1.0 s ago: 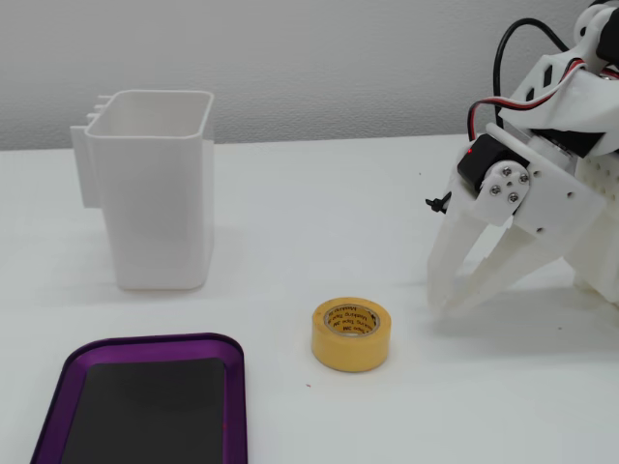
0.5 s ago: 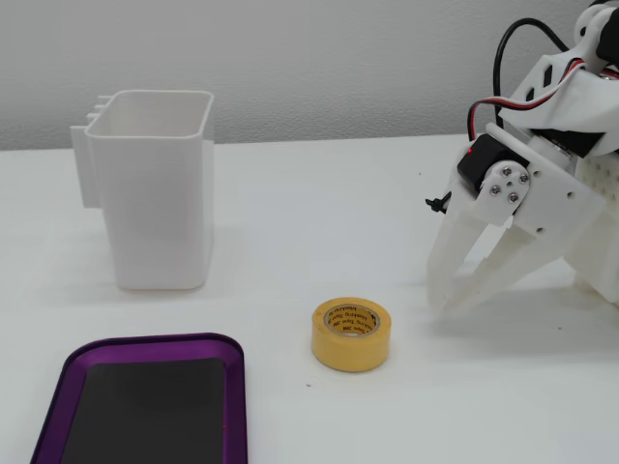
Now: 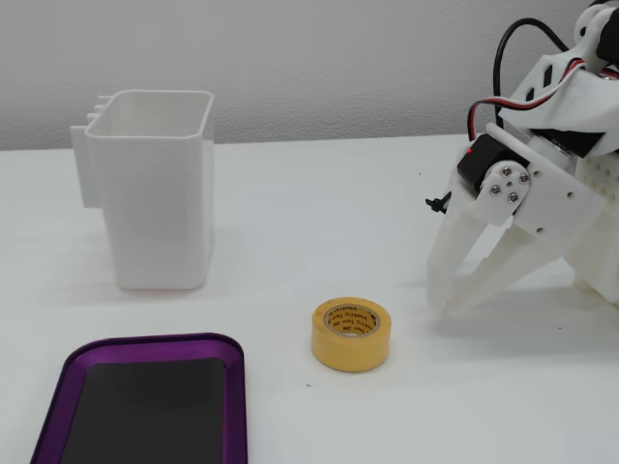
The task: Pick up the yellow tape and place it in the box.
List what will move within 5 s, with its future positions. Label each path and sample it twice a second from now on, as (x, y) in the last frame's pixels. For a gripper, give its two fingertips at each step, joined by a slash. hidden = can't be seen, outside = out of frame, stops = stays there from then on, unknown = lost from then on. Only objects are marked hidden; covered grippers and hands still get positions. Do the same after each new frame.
yellow tape roll: (351, 334) (351, 334) (351, 334) (352, 335) (349, 326) (315, 267) (281, 208) (242, 293) (203, 378) (179, 409) (167, 420)
white robot gripper: (436, 306)/(448, 312) (419, 273)/(438, 282) (377, 226)/(416, 238) (348, 312)/(406, 306) (362, 329)/(410, 325) (329, 275)/(364, 281) (296, 220)/(318, 237) (259, 303)/(283, 312) (221, 386)/(248, 387) (196, 368)/(238, 366) (176, 326)/(239, 324)

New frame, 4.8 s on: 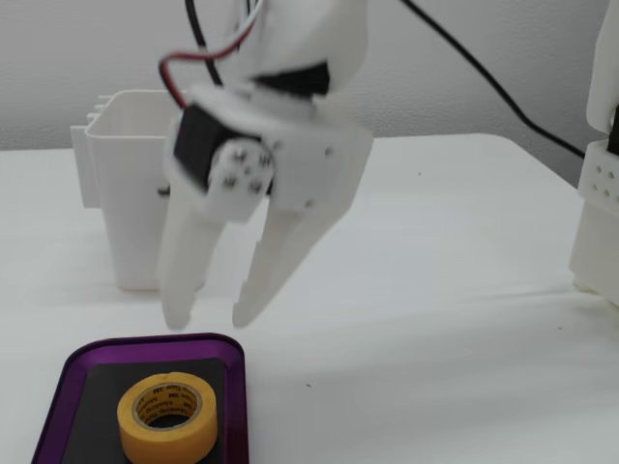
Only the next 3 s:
white robot gripper: (176, 326)/(239, 324) outside (412, 208)/(450, 234) (421, 257)/(446, 273) (430, 290)/(444, 300) stops

